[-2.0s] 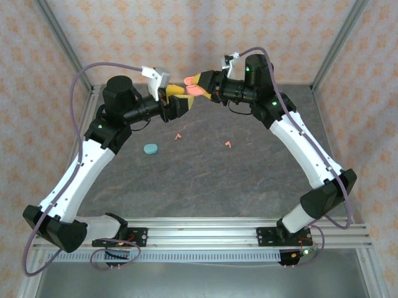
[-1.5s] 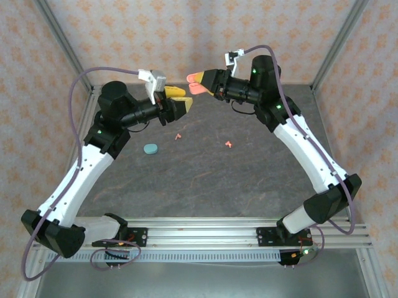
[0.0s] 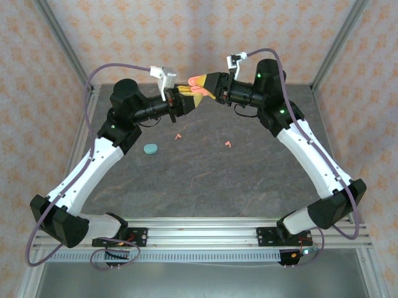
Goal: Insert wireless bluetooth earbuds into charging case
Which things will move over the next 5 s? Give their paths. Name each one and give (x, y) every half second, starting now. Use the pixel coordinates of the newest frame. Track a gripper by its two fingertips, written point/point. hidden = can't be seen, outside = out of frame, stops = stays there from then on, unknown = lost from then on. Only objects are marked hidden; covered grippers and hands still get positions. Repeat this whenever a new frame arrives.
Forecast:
pink charging case: (199, 86) (198, 89) (185, 105) (169, 119) (161, 128) (163, 130) (164, 131) (165, 131) (166, 131) (167, 131) (175, 131)
pink earbud: (178, 136) (178, 136) (178, 136) (178, 136) (178, 136) (178, 136) (178, 136) (178, 136) (178, 136) (182, 140) (198, 150)
robot's left gripper: (200, 91)/(202, 95) (200, 94)/(201, 97) (183, 111)/(185, 114) (166, 127)/(169, 130) (158, 136)/(160, 139) (159, 138)/(161, 141) (162, 137)/(165, 140) (162, 138)/(164, 140) (162, 138)/(164, 141) (162, 138)/(165, 141) (172, 137)/(174, 140)
robot's right gripper: (196, 87)/(198, 88) (196, 89)/(200, 91) (215, 83)/(221, 88) (188, 122)/(195, 126) (172, 137)/(179, 139) (174, 141)/(181, 143) (175, 138)/(182, 140) (175, 138)/(182, 139) (176, 138)/(181, 140) (178, 139)/(182, 139) (198, 152)/(202, 151)

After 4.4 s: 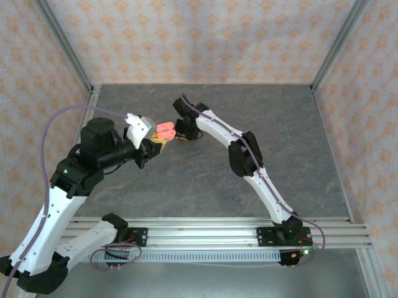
pink charging case: (165, 131) (174, 131) (177, 131) (178, 132) (178, 132) (179, 131) (180, 131) (181, 131) (182, 129) (185, 121) (188, 113)
pink earbud: (178, 138) (197, 148) (205, 159) (205, 158) (205, 158) (205, 158) (205, 158) (205, 158) (205, 158) hidden hidden
robot's left gripper: (162, 138)/(164, 141) (170, 137)/(172, 140) (173, 137)/(175, 140) (174, 138)/(176, 140) (175, 138)/(176, 140) (175, 137)/(177, 139) (176, 136)/(178, 139) (177, 137)/(179, 140) (177, 137)/(179, 140) (182, 130)/(183, 133) (186, 119)/(188, 121)
robot's right gripper: (177, 138)/(181, 139) (193, 149)/(197, 149) (203, 161)/(208, 159) (200, 155)/(209, 153) (195, 155)/(205, 157) (195, 154)/(205, 156) (200, 160)/(209, 162) (200, 159)/(208, 161) (201, 159)/(206, 160) (203, 141)/(207, 142) (208, 113)/(212, 113)

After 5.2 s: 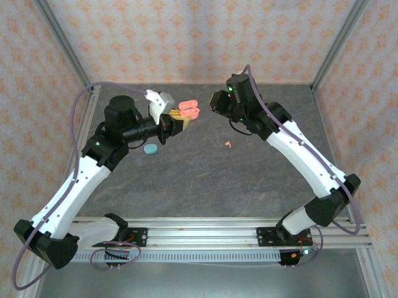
pink charging case: (189, 110) (187, 106) (186, 102) (184, 98) stops
robot's left gripper: (187, 116)/(188, 119) (188, 109)/(190, 111) (186, 107)/(188, 109) (183, 105)/(185, 107) stops
robot's right gripper: (211, 102)/(215, 103) (204, 89)/(208, 88) (187, 93)/(190, 92) (178, 97)/(181, 96) (178, 98)/(181, 97) (178, 100)/(182, 99) (176, 101)/(181, 100) (176, 102)/(182, 100) (175, 102)/(182, 100) (176, 101)/(187, 98) (195, 81)/(206, 82)

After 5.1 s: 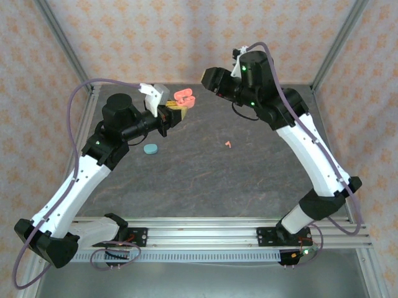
pink charging case: (185, 99) (185, 104) (183, 109) (182, 112) (182, 113) (182, 115) (180, 116) (177, 118) (183, 113) (190, 108) (195, 103)
pink earbud: (181, 101) (182, 106) (179, 112) (178, 114) (178, 115) (178, 117) (177, 118) (173, 120) (180, 114) (186, 109) (191, 103)
robot's left gripper: (183, 105)/(185, 107) (184, 111)/(186, 113) (181, 117)/(183, 119) (181, 118)/(183, 121) (180, 120)/(182, 122) (180, 122)/(182, 124) (178, 123)/(180, 125) (175, 125)/(178, 127) (176, 125)/(178, 127) (186, 117)/(188, 119) (194, 109)/(196, 111)
robot's right gripper: (200, 81)/(211, 82) (215, 117)/(223, 119) (218, 138)/(227, 137) (223, 142)/(230, 140) (225, 145)/(232, 144) (224, 145)/(230, 143) (223, 147)/(228, 146) (224, 148)/(228, 148) (224, 140)/(227, 139) (220, 113)/(224, 112) (214, 98)/(218, 97)

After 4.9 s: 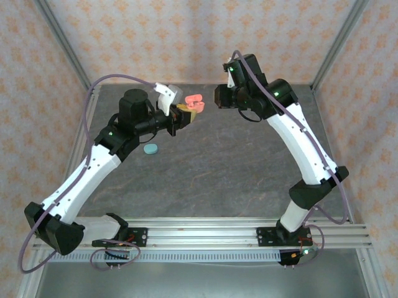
robot's right gripper: (215, 98)/(219, 97) (207, 97)/(211, 95) (202, 91)/(206, 90) (197, 98)/(201, 97) (198, 100)/(202, 98) (196, 101)/(201, 99) (196, 102)/(202, 99) stops

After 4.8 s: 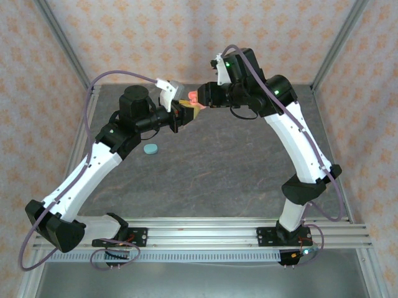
robot's right gripper: (197, 100)/(203, 97) (197, 100)/(204, 99) (196, 99)/(205, 97) (198, 92)/(206, 91) (201, 85)/(209, 85) (198, 87)/(206, 86) (198, 89)/(204, 89) (198, 92)/(204, 91) (200, 92)/(207, 91) (203, 99)/(209, 98) (206, 96)/(212, 95)

